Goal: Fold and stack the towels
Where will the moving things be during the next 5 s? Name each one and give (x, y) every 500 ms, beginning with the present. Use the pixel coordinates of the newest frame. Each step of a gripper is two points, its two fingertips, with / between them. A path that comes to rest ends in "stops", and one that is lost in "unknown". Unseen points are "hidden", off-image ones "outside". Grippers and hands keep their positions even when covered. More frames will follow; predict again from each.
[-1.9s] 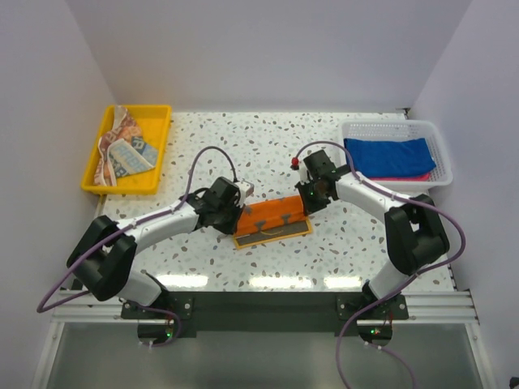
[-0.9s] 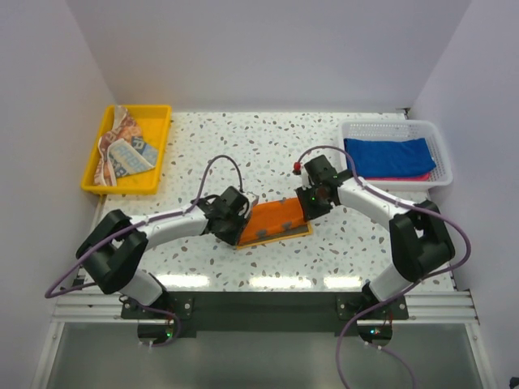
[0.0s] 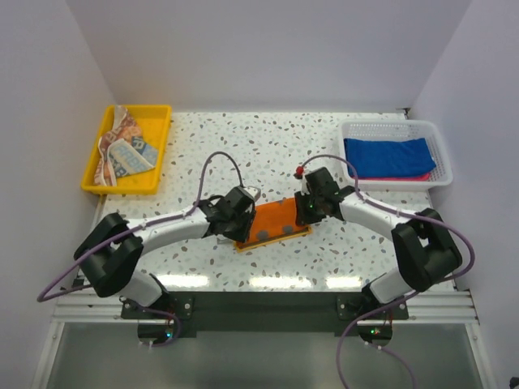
orange towel with grey dots: (272, 224) (274, 226) (275, 228) (269, 224) (263, 219) stops
robot's left gripper: (241, 236)/(248, 239) (240, 247)/(246, 249) (233, 236)/(242, 238) (232, 228)/(240, 229) (221, 207)/(232, 209) (245, 207)/(264, 217) (254, 209)/(278, 225) (292, 232)/(303, 248) (296, 234)/(304, 246) (288, 230)/(298, 242) (284, 228)/(293, 239)
robot's right gripper: (296, 223)/(300, 222) (298, 230)/(302, 229) (301, 218)/(306, 218) (298, 215)/(303, 214) (288, 210)/(300, 209) (316, 204)/(342, 207) (322, 209)/(348, 213) (328, 218)/(355, 223) (331, 222)/(358, 228) (330, 224)/(356, 230) (335, 221)/(360, 230)

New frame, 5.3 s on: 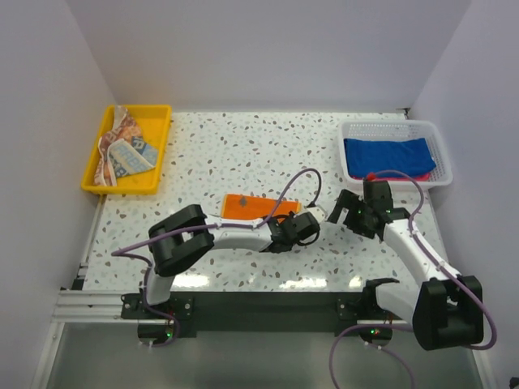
orange towel with grey dots: (260, 216) (254, 216) (255, 216) (257, 217) (272, 206) (312, 181) (358, 153) (372, 151) (380, 153) (385, 155) (385, 155)
robot's left gripper: (286, 233)/(286, 233) (280, 231)/(280, 231) (281, 230)/(281, 230) (279, 228)/(284, 232) (252, 195)/(278, 206) (194, 196)/(222, 201) (184, 198)/(213, 203) (180, 200)/(208, 204) stops
robot's right gripper: (328, 219)/(352, 229) (303, 212)/(320, 227) (280, 205)/(291, 223) (282, 222)/(283, 223) (296, 204)/(297, 204) (346, 140)/(346, 140) (389, 134)/(389, 133) (400, 130)/(401, 130) (407, 143)/(409, 143) (412, 140)/(429, 139) (365, 132)/(369, 133)

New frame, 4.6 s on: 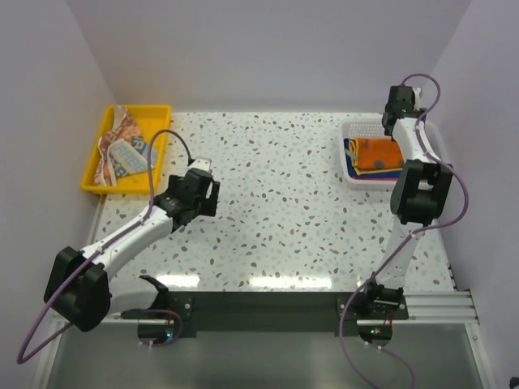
RABBIT print towel: (123, 150) (123, 150) (123, 150) (123, 150) (124, 150) (129, 152) (176, 151) (244, 170) (263, 202) (260, 205) (259, 207)
robot's left gripper: (180, 200)/(207, 204) (178, 200)/(205, 203) (180, 196)/(208, 198) (132, 153)/(159, 143) (122, 173)/(143, 162) (137, 166)/(137, 166) (185, 98)/(185, 98) (232, 207)/(243, 207) (223, 216)/(244, 217) (213, 212)/(234, 211) (207, 230)/(227, 229)
robot's right gripper: (408, 140)/(422, 140) (359, 135)/(362, 136) (347, 142)/(359, 145) (331, 140)/(360, 143) (304, 168)/(330, 167) (301, 169)/(327, 167) (306, 164)/(333, 161) (306, 179)/(332, 176) (289, 198)/(306, 194) (249, 195)/(266, 193) (248, 191)/(250, 191)

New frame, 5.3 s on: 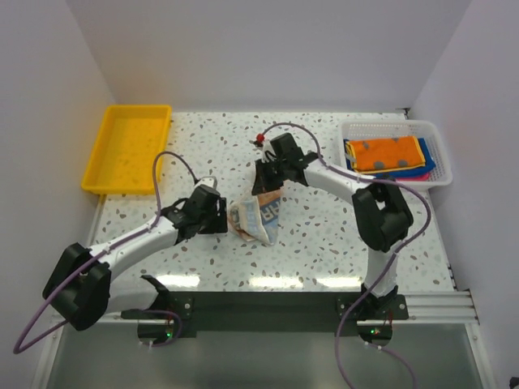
RABBIT print towel: (259, 207) (272, 213) (286, 220) (286, 220) (286, 220) (287, 220) (287, 222) (284, 226) (277, 227) (289, 222) (290, 219)
robot's left gripper: (206, 225)/(225, 225) (203, 206)/(224, 206) (214, 209)/(234, 210) (230, 207)/(246, 207) (246, 211)/(260, 210) (254, 205)/(268, 205) (260, 211)/(265, 211) (249, 212)/(249, 212) (230, 216)/(230, 216) (219, 219)/(219, 219) (198, 200)/(220, 204)
robot's right gripper: (253, 193)/(253, 193) (300, 258)/(300, 258) (337, 248)/(337, 248) (329, 220)/(340, 222) (307, 211)/(319, 210) (306, 215)/(322, 214) (304, 216)/(320, 214) (286, 228)/(303, 223) (302, 227)/(302, 227) (350, 225)/(350, 225) (332, 208)/(344, 211)

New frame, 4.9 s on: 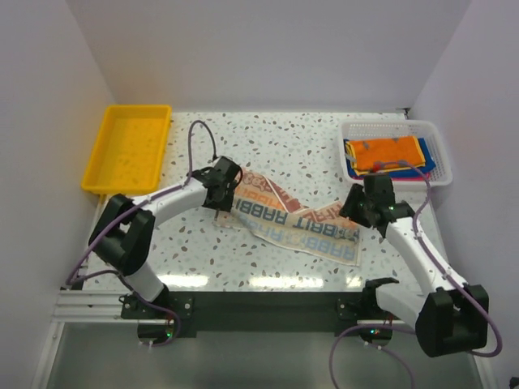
RABBIT print towel: (290, 219) (290, 219) (290, 219) (284, 223) (281, 222) (280, 218) (278, 215) (276, 216) (273, 219) (272, 223) (275, 231)
robot's left gripper: (199, 202)/(221, 206) (213, 211)/(227, 211) (213, 222)/(226, 221) (194, 219)/(207, 218) (203, 179)/(220, 183) (205, 162)/(227, 165) (177, 168)/(203, 167) (165, 178)/(195, 176) (196, 173)/(221, 173) (226, 192)/(244, 196) (223, 214)/(242, 219)
robot's right gripper: (339, 212)/(351, 217) (296, 201)/(306, 199) (311, 207)/(321, 207) (325, 210)/(335, 213) (334, 220)/(344, 225) (308, 225)/(322, 225) (280, 267)/(292, 260) (247, 254)/(256, 247) (279, 187)/(288, 184) (288, 209)/(291, 207) (296, 238)/(302, 236)

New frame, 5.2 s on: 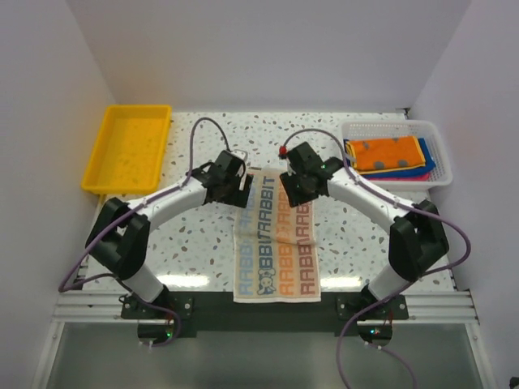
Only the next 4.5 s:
RABBIT print towel: (276, 235) (276, 235) (276, 235) (276, 235) (276, 235) (276, 235) (276, 234) (277, 205) (279, 197) (281, 213)
robot's left gripper: (221, 197)/(244, 202) (228, 159)/(248, 171) (236, 159)/(253, 173) (237, 160)/(253, 173) (240, 160)/(254, 169) (246, 164)/(254, 169) (250, 168)/(250, 168) (241, 133)/(241, 133) (238, 146)/(238, 146) (242, 174)/(242, 174)
robot's right gripper: (291, 205)/(300, 201) (306, 171)/(316, 166) (305, 177)/(314, 172) (306, 177)/(309, 176) (307, 176)/(307, 176) (307, 176)/(307, 176) (308, 175)/(308, 175) (303, 129)/(303, 128) (304, 142)/(304, 142) (314, 164)/(314, 164)

